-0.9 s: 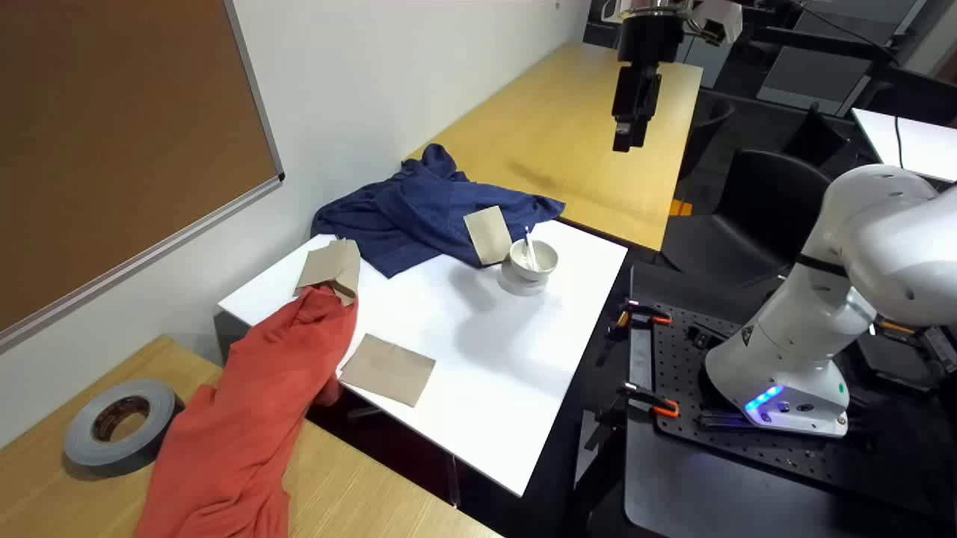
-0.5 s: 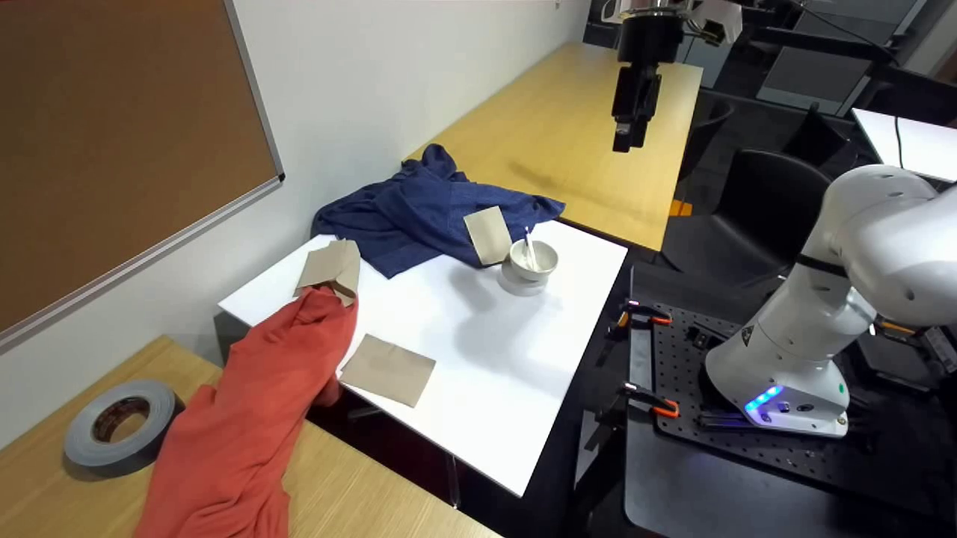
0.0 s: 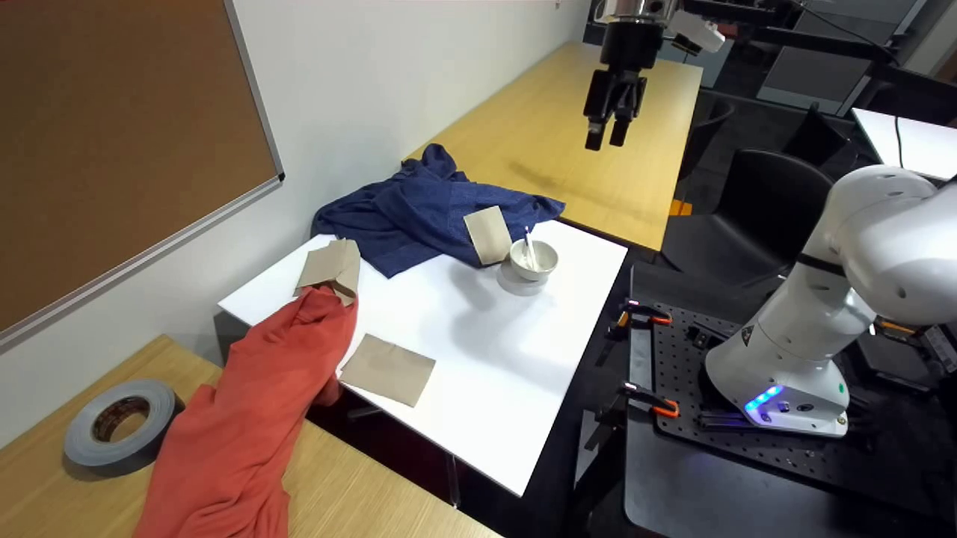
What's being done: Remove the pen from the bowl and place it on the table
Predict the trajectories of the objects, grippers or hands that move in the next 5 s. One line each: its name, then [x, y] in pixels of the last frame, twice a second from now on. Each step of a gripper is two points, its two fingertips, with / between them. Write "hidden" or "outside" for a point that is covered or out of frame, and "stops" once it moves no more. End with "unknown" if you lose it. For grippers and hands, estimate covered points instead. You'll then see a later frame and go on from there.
gripper: [613, 145]/[592, 149] [581, 165]/[552, 168] [564, 190]/[529, 192] [549, 203]/[514, 202] [552, 208]/[518, 207] [549, 210]/[515, 209] [546, 223]/[514, 225] [549, 232]/[517, 236] [549, 237]/[518, 243] [539, 244]/[523, 248] [532, 247]/[521, 250]

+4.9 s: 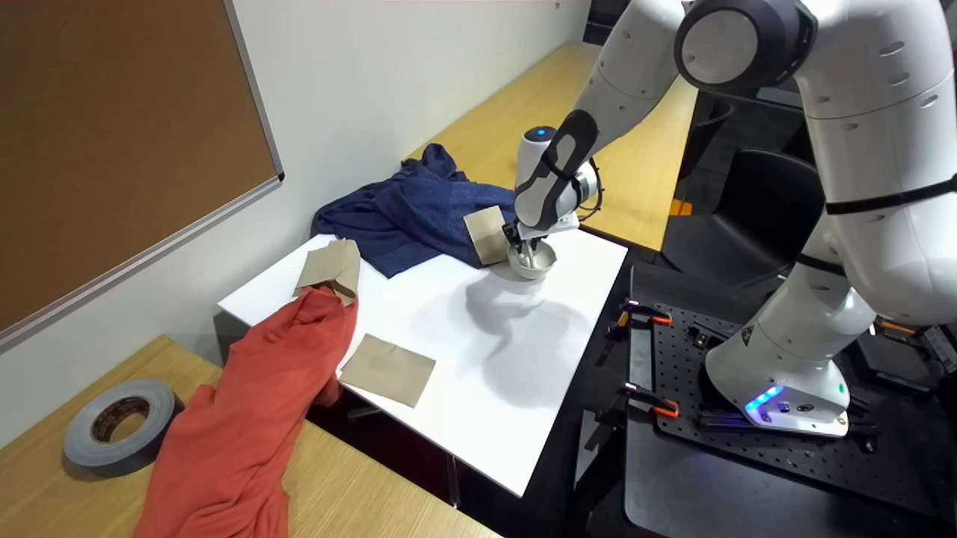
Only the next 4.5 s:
white pen: [528, 250] [538, 241] [547, 232] [540, 230] [519, 249] [500, 268] [491, 286] [482, 302] stops
gripper: [534, 247]/[520, 250] [535, 243]/[529, 244] [547, 220]/[542, 220] [539, 216]/[534, 217] [515, 231]/[510, 233] [489, 259]/[484, 263] [473, 279]/[469, 284] [474, 292]/[469, 297] [481, 283]/[463, 302] [483, 278]/[459, 302]

